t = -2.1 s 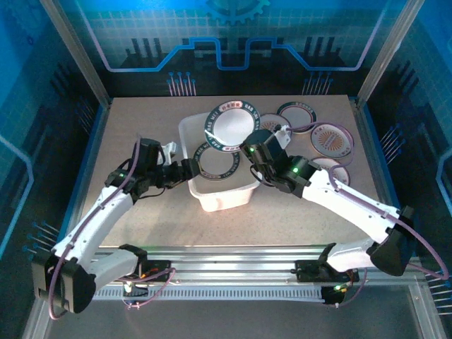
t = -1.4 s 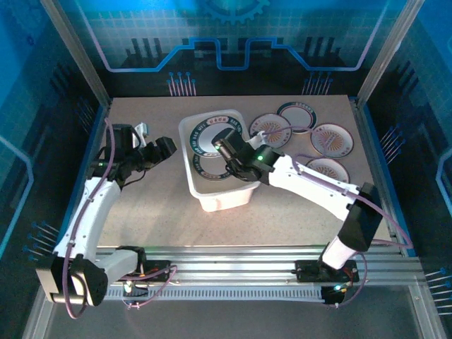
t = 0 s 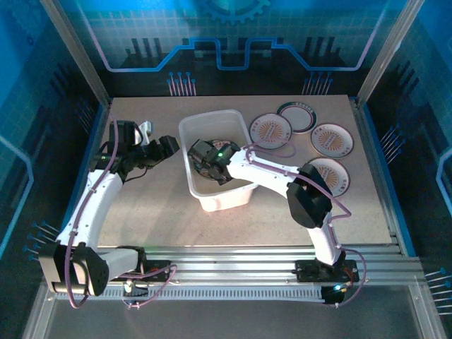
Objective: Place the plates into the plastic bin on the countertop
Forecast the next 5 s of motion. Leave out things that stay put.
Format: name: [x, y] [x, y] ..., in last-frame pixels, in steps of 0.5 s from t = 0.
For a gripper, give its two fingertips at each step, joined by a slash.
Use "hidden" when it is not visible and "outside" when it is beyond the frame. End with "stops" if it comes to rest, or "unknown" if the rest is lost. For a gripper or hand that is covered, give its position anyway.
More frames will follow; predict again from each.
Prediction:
robot's left gripper: [165, 155]/[178, 146] [164, 156]/[178, 147] [164, 156]/[178, 147] [164, 157]/[177, 148] [162, 159]/[176, 150] [171, 164]/[185, 156] [172, 165]/[187, 157] [169, 160]/[185, 151] stops
robot's right gripper: [225, 166]/[225, 166] [221, 163]/[225, 171] [216, 157]/[226, 179] [213, 149]/[228, 169] [209, 134]/[235, 145] [285, 124]/[298, 131] [287, 144]/[298, 152] [282, 139]/[290, 147] [281, 141]/[287, 147] [281, 139]/[285, 144] [280, 138]/[282, 139]

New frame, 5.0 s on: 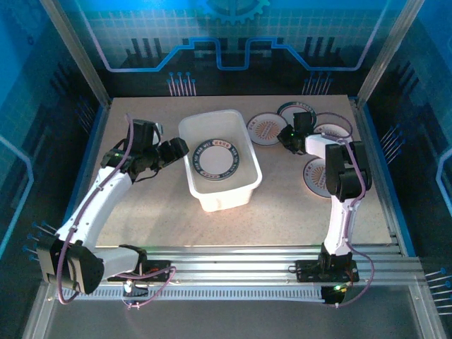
orange sunburst plate: [268, 129] [270, 133] [282, 114] [260, 123] [238, 132] [223, 140] [218, 145] [216, 148] [215, 151] [215, 153] [215, 156]
robot's left gripper: [170, 158]/[185, 149] [168, 158]/[184, 150] [169, 158]/[185, 150] [170, 154]/[186, 148] [164, 149]/[178, 141] [164, 150]/[178, 142] [166, 150]/[180, 142] [168, 150]/[181, 142] [169, 153]/[183, 145] stops
robot's right gripper: [280, 138]/[282, 139] [283, 140]/[283, 140] [297, 125]/[297, 125] [290, 121]/[290, 121] [249, 142]/[249, 142] [238, 150]/[238, 150] [231, 155]/[232, 155] [224, 158]/[224, 158] [224, 160]/[225, 161] [221, 160]/[222, 161] [219, 158]/[224, 169]

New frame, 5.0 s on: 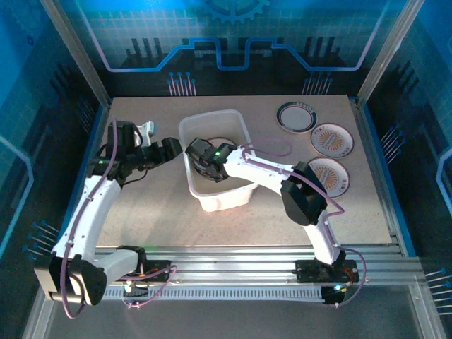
robot's left gripper: [167, 155]/[182, 148] [167, 156]/[181, 148] [166, 156]/[181, 148] [167, 158]/[182, 149] [175, 160]/[190, 152] [174, 163]/[189, 154] stops
robot's right gripper: [219, 158]/[224, 169] [215, 155]/[225, 175] [213, 141]/[229, 161] [247, 138]/[258, 148] [304, 175]/[305, 176] [324, 190]/[324, 199] [320, 190]/[321, 202] [320, 187]/[321, 198] [321, 186]/[321, 194] [322, 192]/[322, 196] [322, 192]/[323, 202]

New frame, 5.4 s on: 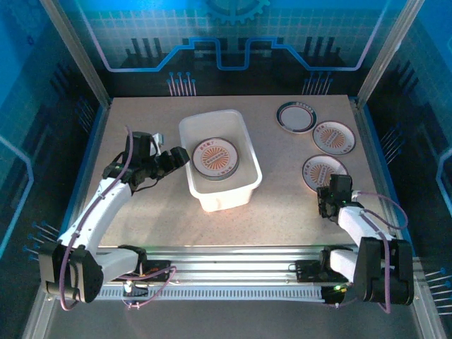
orange sunburst plate: [326, 174] [326, 174] [325, 174] [325, 172] [325, 171] [324, 171] [321, 172] [320, 176] [291, 165] [255, 150] [219, 135]
robot's left gripper: [173, 166]/[188, 157] [173, 167]/[188, 158] [173, 167]/[188, 158] [173, 168]/[188, 158] [173, 168]/[188, 159] [173, 168]/[188, 159] [173, 168]/[188, 159] [173, 167]/[188, 158] [173, 164]/[188, 155] [164, 155]/[179, 147] [161, 156]/[177, 147]
robot's right gripper: [321, 192]/[322, 203] [322, 191]/[323, 202] [322, 190]/[323, 201] [323, 182]/[323, 193] [321, 184]/[322, 193] [321, 189]/[322, 194] [323, 186]/[323, 188] [325, 193]/[325, 194] [317, 160]/[317, 160] [252, 132]/[253, 132] [232, 146]/[232, 146]

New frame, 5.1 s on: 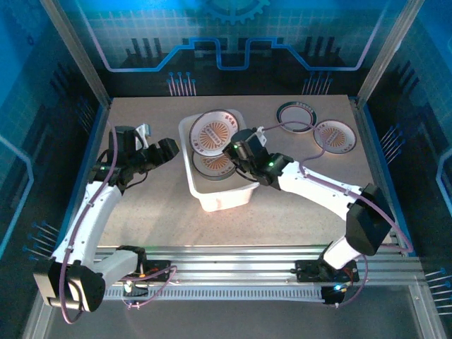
orange sunburst plate: [214, 133] [214, 138] [213, 143] [213, 147] [214, 154] stops
robot's left gripper: [161, 156]/[177, 147] [160, 156]/[175, 148] [162, 156]/[178, 147] [162, 154]/[178, 146] [164, 155]/[179, 146] [165, 155]/[179, 146] [165, 155]/[179, 146] [167, 156]/[181, 147] [169, 154]/[184, 145] [163, 150]/[178, 140] [165, 142]/[179, 132]
robot's right gripper: [230, 147]/[231, 147] [227, 159]/[227, 159] [225, 158]/[225, 158] [223, 158]/[223, 159] [221, 165]/[222, 166] [216, 163]/[219, 169] [211, 146]/[225, 165] [222, 126]/[242, 141] [298, 132]/[306, 146] [316, 143]/[319, 156] [324, 143]/[324, 154]

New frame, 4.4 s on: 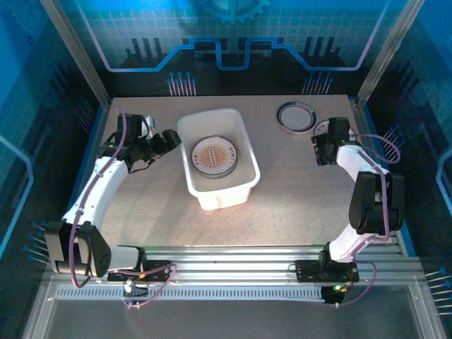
robot's left gripper: [163, 151]/[178, 141] [164, 143]/[179, 133] [166, 137]/[181, 127] [166, 137]/[181, 126] [168, 136]/[182, 126] [167, 135]/[181, 124] [166, 137]/[180, 126] [166, 138]/[180, 127] [167, 138]/[181, 128] [170, 138]/[184, 128] [172, 141]/[185, 130]
robot's right gripper: [315, 143]/[318, 156] [323, 144]/[324, 155] [326, 142]/[326, 153] [326, 141]/[327, 150] [327, 107]/[331, 114] [322, 132]/[327, 137] [322, 133]/[328, 137] [325, 137]/[334, 140] [311, 134]/[323, 138] [304, 116]/[311, 129] [317, 118]/[321, 132]

